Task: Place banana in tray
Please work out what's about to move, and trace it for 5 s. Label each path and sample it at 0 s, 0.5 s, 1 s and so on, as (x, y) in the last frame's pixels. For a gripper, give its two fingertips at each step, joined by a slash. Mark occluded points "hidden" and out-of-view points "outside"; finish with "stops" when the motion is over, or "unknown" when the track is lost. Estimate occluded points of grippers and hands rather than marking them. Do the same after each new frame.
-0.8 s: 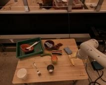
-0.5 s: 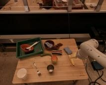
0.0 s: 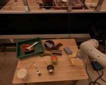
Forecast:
yellow banana: (72, 60) (72, 60) (72, 60) (72, 60) (72, 60) (72, 60) (71, 60) (69, 59) (68, 58) (60, 53) (49, 48)
robot's right gripper: (83, 62)/(71, 58) (83, 62)/(71, 58) (83, 62)/(71, 58) (83, 62)/(71, 58) (79, 58)/(68, 58) (75, 59)/(65, 61) (72, 60)/(66, 61) (69, 60)/(69, 61) (67, 59)/(67, 59) (60, 52)/(60, 52) (48, 48)/(47, 48)

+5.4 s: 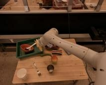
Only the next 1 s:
yellow banana: (39, 45) (31, 42) (34, 42)
robot's right gripper: (39, 46)/(38, 46) (31, 43)/(31, 43) (34, 42)/(33, 43)

